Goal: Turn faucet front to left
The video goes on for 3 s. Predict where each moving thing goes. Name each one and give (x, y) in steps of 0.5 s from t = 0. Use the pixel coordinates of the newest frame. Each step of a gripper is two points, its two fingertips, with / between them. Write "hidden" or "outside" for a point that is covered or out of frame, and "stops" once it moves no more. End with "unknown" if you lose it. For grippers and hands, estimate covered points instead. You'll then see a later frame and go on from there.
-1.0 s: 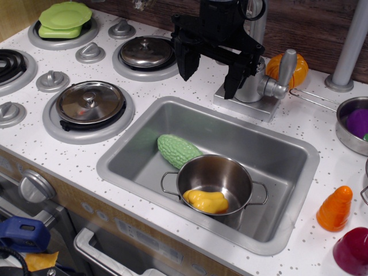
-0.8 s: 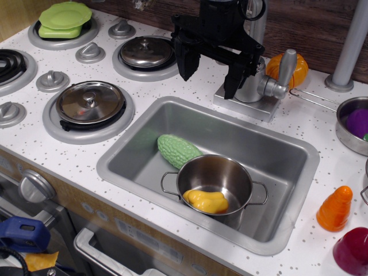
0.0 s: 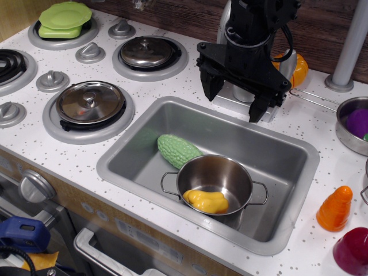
gray faucet spout: (244, 20) (243, 20) (241, 20) (232, 14) (229, 12) (228, 9) (228, 7)
black robot gripper: (210, 101)/(253, 122) (220, 90)/(263, 112) (232, 78)/(274, 101) (212, 63)/(248, 85) (211, 55)/(243, 76) (209, 52)/(238, 73) (207, 49)/(233, 71)

